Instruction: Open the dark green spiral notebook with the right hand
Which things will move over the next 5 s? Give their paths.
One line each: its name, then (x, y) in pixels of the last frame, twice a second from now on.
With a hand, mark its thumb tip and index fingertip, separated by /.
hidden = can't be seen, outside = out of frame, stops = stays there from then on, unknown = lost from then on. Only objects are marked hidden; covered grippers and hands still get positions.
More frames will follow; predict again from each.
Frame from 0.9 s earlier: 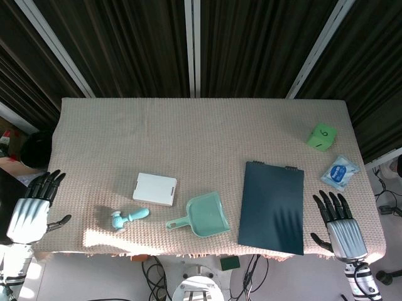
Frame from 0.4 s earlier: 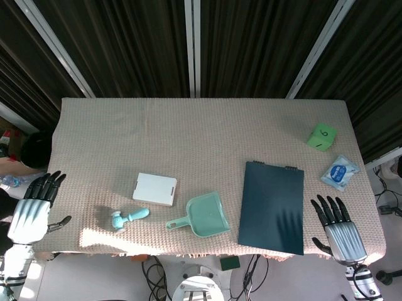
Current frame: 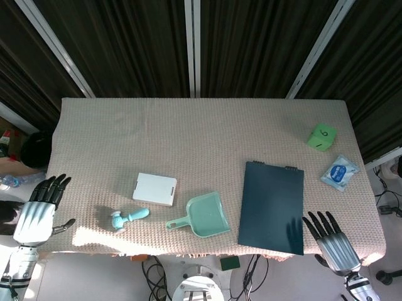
dark green spiral notebook: (273, 208) (273, 208) (272, 206) (270, 204) (268, 202) (268, 201) (267, 201) (266, 199) (266, 199) (266, 199) (274, 173)
left robot hand: (75, 219)/(70, 177) (71, 221)/(66, 179) (69, 221)/(64, 179) (68, 221)/(63, 179) (68, 221)/(63, 179) (68, 220)/(62, 178) (66, 220)/(61, 178) (65, 221)/(59, 178) (66, 220)/(60, 177) stops
right robot hand: (315, 255)/(303, 218) (308, 253)/(296, 221) (303, 249)/(292, 222) (298, 246)/(288, 221) (296, 242)/(285, 218) (295, 239)/(283, 212) (291, 237)/(281, 213) (285, 234)/(278, 218) (285, 222)/(283, 210) (291, 169)/(293, 160) (310, 123)/(315, 120)

